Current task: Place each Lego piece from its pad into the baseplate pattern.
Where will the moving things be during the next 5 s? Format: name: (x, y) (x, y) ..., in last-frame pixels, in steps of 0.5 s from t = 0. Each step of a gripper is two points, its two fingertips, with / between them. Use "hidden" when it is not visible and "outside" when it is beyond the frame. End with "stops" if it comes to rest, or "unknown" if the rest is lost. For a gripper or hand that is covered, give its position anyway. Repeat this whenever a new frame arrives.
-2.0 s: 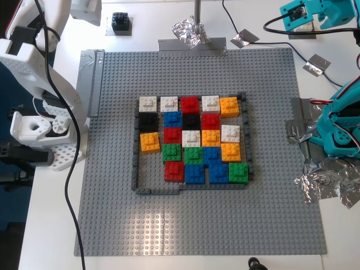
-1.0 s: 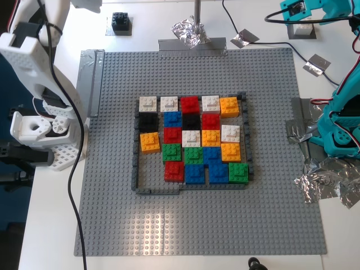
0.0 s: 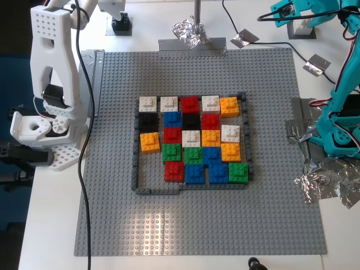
black Lego piece: (120, 21) (120, 21) (120, 20) (119, 18) (117, 15) (118, 12) hidden (145, 154) hidden hidden hidden
white Lego piece: (303, 26) (302, 25) (302, 25) (300, 25) (289, 30) (273, 32) hidden (245, 94) (245, 101) hidden hidden
left gripper: (119, 20)/(122, 11) (119, 19)/(122, 11) (119, 19)/(121, 11) (118, 18)/(121, 11) (115, 15)/(119, 8) (114, 12)/(118, 5) (123, 62)/(126, 55) (136, 128)/(138, 120) (146, 168)/(147, 159) (149, 175)/(149, 165) (149, 173)/(149, 160)
right gripper: (309, 26)/(301, 17) (307, 26)/(301, 18) (306, 25)/(301, 18) (302, 25)/(299, 19) (292, 29)/(287, 23) (277, 32)/(272, 25) (259, 59)/(255, 52) (251, 86)/(248, 78) (248, 104)/(246, 96) (247, 111)/(244, 103) (244, 115)/(242, 107)

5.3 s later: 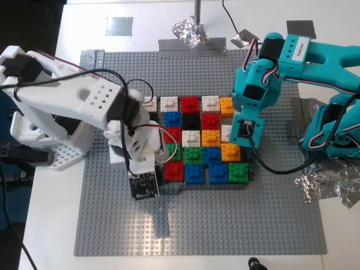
left gripper: (149, 172)/(150, 157) (141, 83)/(143, 71) (121, 43)/(124, 31) (107, 38)/(109, 26) (95, 34)/(97, 22) (96, 37)/(98, 25) (96, 37)/(98, 25) (97, 32)/(97, 21) (97, 26)/(97, 16) (96, 24)/(95, 14) (96, 22)/(96, 13)
right gripper: (242, 118)/(240, 109) (235, 118)/(234, 109) (231, 118)/(230, 110) (236, 122)/(235, 113) (240, 125)/(239, 116) (231, 123)/(230, 114) (229, 124)/(229, 111) (259, 85)/(259, 72) (289, 46)/(288, 33) (308, 29)/(308, 16) (314, 28)/(313, 15)

